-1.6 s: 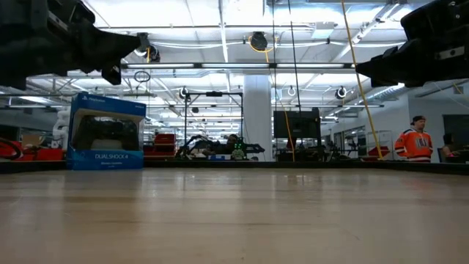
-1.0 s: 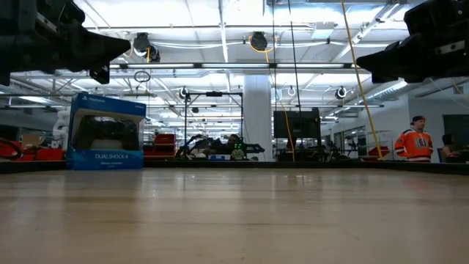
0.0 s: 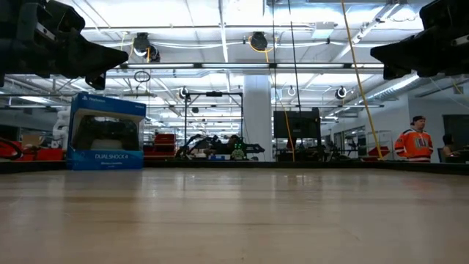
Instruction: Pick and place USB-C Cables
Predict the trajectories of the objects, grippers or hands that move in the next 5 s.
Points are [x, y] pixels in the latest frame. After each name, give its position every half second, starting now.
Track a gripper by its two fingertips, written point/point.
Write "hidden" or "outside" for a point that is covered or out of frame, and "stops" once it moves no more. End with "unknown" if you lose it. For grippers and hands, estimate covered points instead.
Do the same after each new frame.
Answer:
robot's left gripper: [128, 55]/[128, 55] [128, 55]/[128, 55] [128, 55]/[128, 55] [128, 55]/[128, 55] [128, 55]/[128, 54] [128, 55]/[128, 54] [128, 55]/[128, 54] [129, 58]/[129, 58] [129, 65]/[129, 65] [131, 65]/[131, 65] [123, 58]/[123, 58]
robot's right gripper: [374, 56]/[374, 56] [376, 54]/[376, 54] [374, 57]/[374, 57] [376, 56]/[376, 56] [370, 59]/[370, 59] [363, 69]/[363, 69] stops

